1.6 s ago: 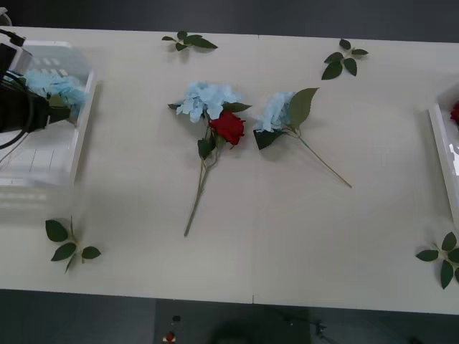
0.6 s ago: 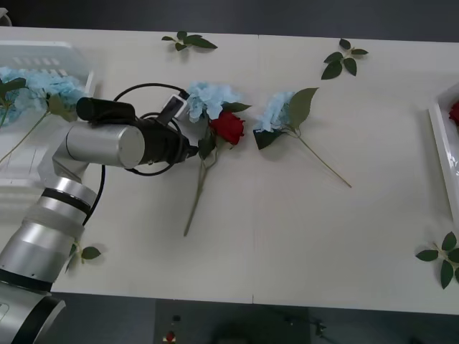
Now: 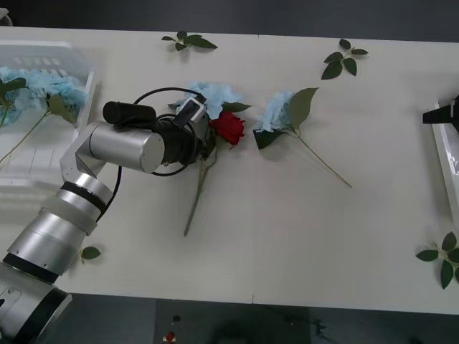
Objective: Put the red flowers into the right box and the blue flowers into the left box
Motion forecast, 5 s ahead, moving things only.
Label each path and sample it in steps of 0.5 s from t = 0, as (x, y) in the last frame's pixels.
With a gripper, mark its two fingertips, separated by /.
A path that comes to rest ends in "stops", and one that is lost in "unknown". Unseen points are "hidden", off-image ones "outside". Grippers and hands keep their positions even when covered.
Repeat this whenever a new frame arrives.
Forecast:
red rose: (217, 152) (214, 152) (210, 152) (191, 158) (159, 181) (172, 180) stops
blue hydrangea: (207, 118) (205, 118) (203, 117) (193, 121) (161, 142) stops
blue hydrangea: (290, 124) (290, 124) (290, 124) (290, 124) (290, 124) (290, 124) (292, 109) (314, 83) (337, 61) (311, 55) (258, 54)
robot's left gripper: (208, 150)/(181, 129) (205, 155)/(190, 141) (202, 149)/(199, 146) (174, 152)/(174, 152) (150, 180)/(144, 175) (156, 165)/(126, 146) (145, 159)/(113, 140) (148, 145)/(117, 126) (165, 150)/(135, 131) (125, 162)/(96, 142) (154, 169)/(146, 146)
robot's right gripper: (429, 117)/outside (350, 153)/(380, 137) (307, 152)/(335, 133) (293, 143)/(320, 125) (284, 149)/(307, 134) (295, 139)/(295, 139) (290, 136)/(290, 136) (313, 101)/(313, 101) (341, 94)/(341, 94) (311, 86)/(311, 86) (250, 93)/(250, 93)

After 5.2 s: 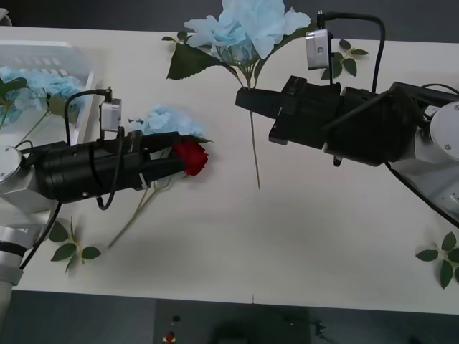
blue hydrangea: (242, 53) (231, 47) (231, 47) (233, 45) (214, 41) (186, 37) hidden hidden hidden (16, 90) (17, 91)
robot's left gripper: (182, 161)/(179, 138) (240, 151)/(235, 129) (257, 146)/(251, 131) (261, 130)/(261, 130) (257, 128)/(257, 128) (211, 117)/(211, 117) (93, 68)/(93, 68) outside outside outside (115, 116)/(92, 103)
robot's right gripper: (237, 93)/(237, 93) (226, 83)/(226, 83) (226, 83)/(226, 83) (226, 82)/(226, 82) (224, 84)/(230, 80) (217, 87)/(236, 76) (299, 92)/(317, 86) (404, 94)/(427, 101) (432, 89)/(455, 99) (426, 92)/(440, 94) (363, 126)/(379, 94)

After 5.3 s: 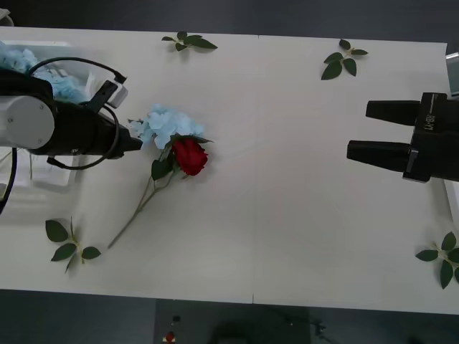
blue hydrangea: (164, 142) (164, 142) (164, 142) (164, 142) (165, 142) (164, 141) (154, 125) (120, 99) (63, 94) (7, 90) (12, 108)
robot's left gripper: (138, 142)/(116, 127) (151, 156)/(121, 134) (147, 160)/(117, 139) (151, 169)/(122, 151) (171, 164)/(146, 147) (161, 157)/(156, 154) (155, 153)/(155, 153) (106, 99)/(106, 99) outside outside (13, 113)/outside
robot's right gripper: (348, 143)/(365, 108) (395, 165)/(393, 126) (394, 161)/(387, 126) (388, 154)/(382, 120) stops

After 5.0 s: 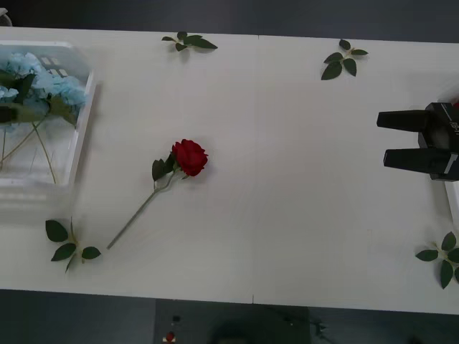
red rose: (171, 178) (171, 178) (171, 178) (171, 178) (171, 178) (169, 176) (163, 126) (160, 74) (208, 43) (284, 48) (307, 55)
robot's left gripper: (13, 113)/outside (137, 155)/(110, 125) (161, 166)/(137, 138) (168, 180)/(144, 155) (177, 188)/(156, 163) (170, 180)/(167, 178) (163, 135)/(163, 135) (150, 85)/(150, 85) (212, 20)/(213, 20) (300, 46)/(300, 46) (322, 60)/(322, 60)
robot's right gripper: (385, 153)/(378, 120) (385, 153)/(379, 120) (385, 153)/(379, 120) (385, 153)/(379, 120) (385, 153)/(379, 120) (385, 153)/(379, 120) (385, 153)/(379, 120) (385, 153)/(379, 120) (385, 153)/(379, 120) (391, 152)/(385, 121) (348, 160)/(346, 133)

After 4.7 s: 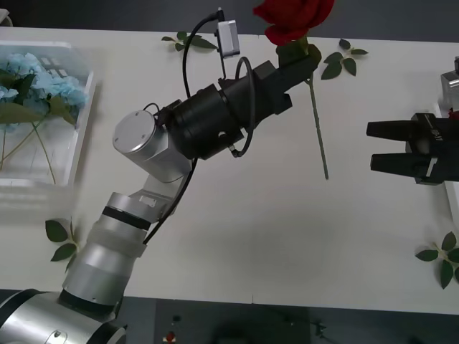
red rose: (304, 54) (309, 56) (311, 57) (311, 57) (310, 56) (309, 57) (351, 47) (446, 66) hidden hidden (426, 144)
robot's left gripper: (314, 57)/(314, 57) (322, 60)/(322, 60) (322, 60)/(322, 60) (322, 60)/(322, 60) (322, 60)/(321, 60) (299, 64)/(287, 67) (186, 77)/(179, 73) (142, 114)/(142, 104) (178, 139)/(176, 122) (179, 135)/(177, 118) (178, 135)/(176, 118)
robot's right gripper: (372, 158)/(367, 129) (342, 156)/(342, 131) (314, 154)/(318, 133) (296, 152)/(302, 133) (298, 142)/(298, 141) (298, 141)/(298, 141) (354, 128)/(354, 127) outside outside outside outside

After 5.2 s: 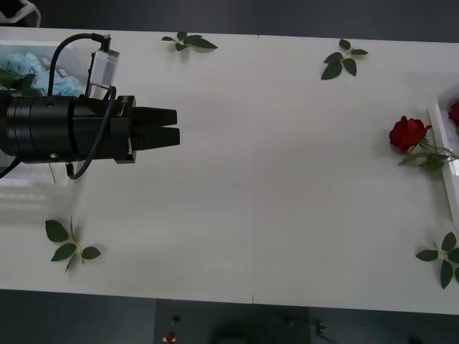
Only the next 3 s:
robot's right gripper: outside outside (435, 126)/(458, 131) (357, 141)/(372, 122) (339, 157)/(343, 130) (329, 142)/(325, 110) (330, 145)/(325, 111)

